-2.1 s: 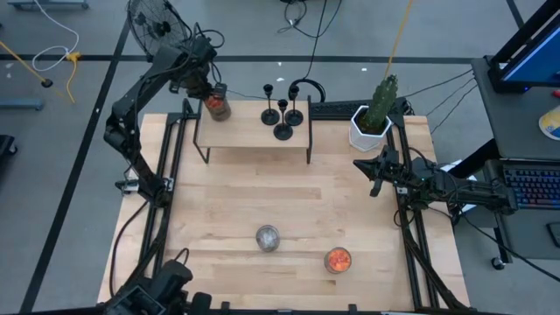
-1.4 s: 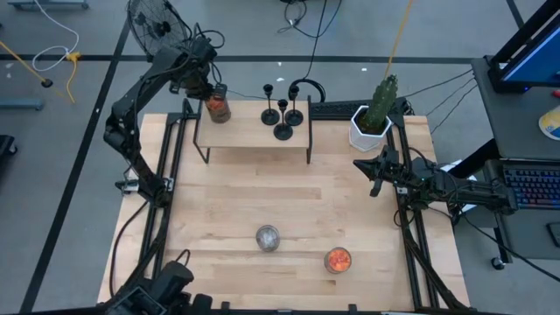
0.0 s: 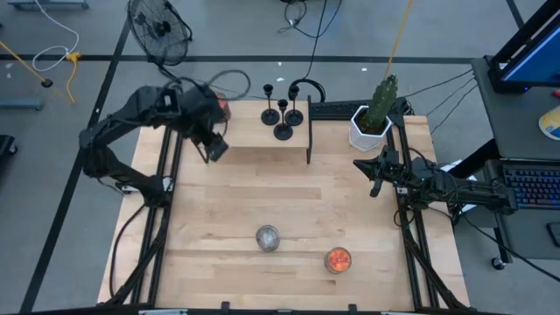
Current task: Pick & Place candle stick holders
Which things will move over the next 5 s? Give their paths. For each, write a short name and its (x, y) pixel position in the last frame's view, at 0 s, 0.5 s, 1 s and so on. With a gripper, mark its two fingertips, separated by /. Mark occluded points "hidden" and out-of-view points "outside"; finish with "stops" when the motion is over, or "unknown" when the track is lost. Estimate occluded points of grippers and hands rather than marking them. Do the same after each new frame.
tin can with silver top: (268, 238) (268, 238) (268, 238) (268, 238) (268, 238) (268, 238) (268, 239) (267, 236) (257, 214) (247, 193) (240, 168)
robot's left gripper: (220, 141)/(225, 147) (245, 168)/(247, 177) (262, 198)/(264, 207) (270, 213)/(273, 226) (260, 214)/(263, 229) (261, 221)/(265, 235) (265, 229)/(265, 230) (263, 225)/(263, 225) (247, 209)/(247, 209) (228, 194)/(228, 194) (229, 154)/(229, 154)

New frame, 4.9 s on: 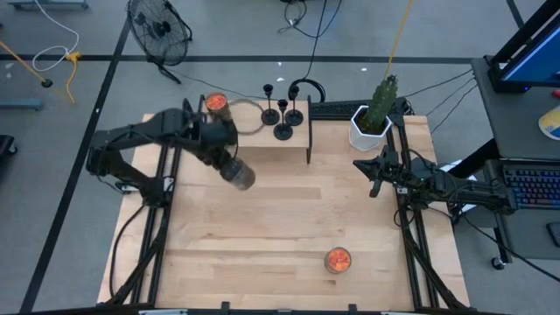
tin can with silver top: (240, 175) (242, 141) (244, 114) (244, 108) stops
robot's left gripper: (229, 163)/(229, 163) (224, 121)/(224, 121) (233, 105)/(233, 105) (233, 97)/(233, 97) (231, 92)/(231, 92) (234, 96)/(234, 96) (234, 95)/(234, 96) (233, 94)/(234, 95) (227, 87)/(228, 88) (225, 95)/(227, 96) (224, 122)/(226, 122)

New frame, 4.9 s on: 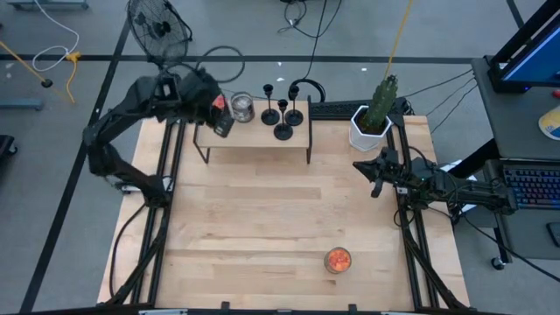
robot's left gripper: (221, 115)/(223, 116) (227, 142)/(228, 143) (222, 156)/(223, 157) (216, 164)/(217, 165) (209, 170)/(210, 171) (205, 173)/(205, 175) (210, 180)/(210, 181) stops
robot's right gripper: (353, 163)/(353, 163) (352, 178)/(352, 178) (349, 190)/(349, 190) (344, 202)/(344, 202) (338, 230)/(338, 230) (346, 250)/(346, 250) (350, 256)/(351, 254) (346, 254)/(353, 245) (342, 258)/(350, 250) (344, 256)/(349, 251) (340, 253)/(340, 253)

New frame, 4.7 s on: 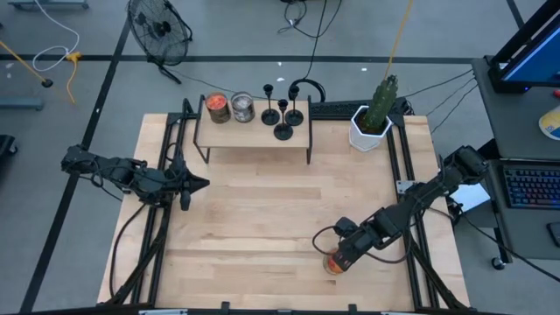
tin can with orange top: (336, 262) (327, 261) (309, 249) (303, 240) (297, 230) (293, 230) (293, 234) stops
robot's left gripper: (210, 183)/(210, 184) (210, 185)/(210, 186) (222, 192)/(222, 196) (246, 199)/(245, 213) (251, 201)/(250, 214) (256, 204)/(255, 219) (274, 213)/(275, 231) (288, 223)/(288, 243) (300, 230)/(300, 249) (302, 228)/(303, 247) (302, 229)/(304, 245)
robot's right gripper: (342, 255)/(345, 253) (337, 251)/(337, 251) (319, 240)/(319, 240) (304, 220)/(304, 220) (303, 217)/(303, 217) (301, 217)/(301, 217) (298, 221)/(298, 221) stops

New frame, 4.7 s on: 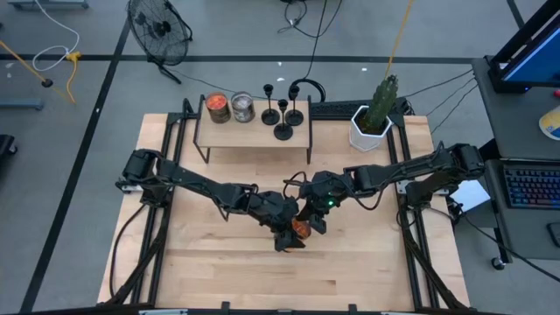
tin can with orange top: (295, 234) (296, 235) (272, 208) (248, 181) (234, 161) (226, 146) (224, 142) (228, 130) stops
robot's left gripper: (302, 228)/(304, 246) (302, 230)/(304, 245) (283, 224)/(289, 240) (251, 179)/(265, 194) (228, 142)/(248, 152) (222, 131)/(243, 139) (221, 133)/(240, 136) (224, 119)/(242, 122) stops
robot's right gripper: (296, 220)/(296, 220) (296, 222)/(296, 221) (302, 225)/(301, 221) (319, 221)/(319, 216) (330, 216)/(330, 214) (341, 206)/(341, 206) (344, 204)/(344, 204) stops

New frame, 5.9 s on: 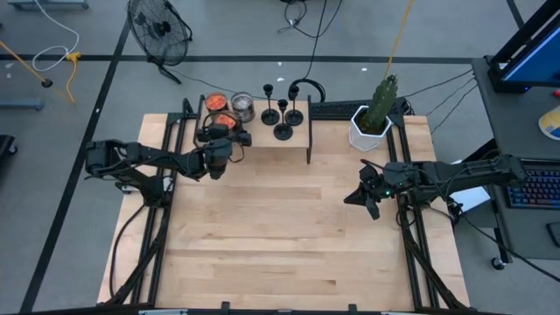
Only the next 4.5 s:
robot's left gripper: (220, 117)/(242, 119) (219, 114)/(242, 116) (214, 110)/(238, 112) (197, 103)/(223, 105) (189, 127)/(211, 133) (206, 156)/(222, 166) (238, 180)/(244, 202) (222, 160)/(231, 179) (223, 170)/(227, 188) (213, 157)/(217, 173)
robot's right gripper: (344, 201)/(344, 201) (344, 201)/(344, 201) (344, 201)/(344, 201) (344, 201)/(344, 201) (344, 201)/(344, 201) (343, 201)/(343, 201) (340, 197)/(340, 197) (340, 197)/(340, 197) (346, 196)/(346, 196) (359, 192)/(359, 192)

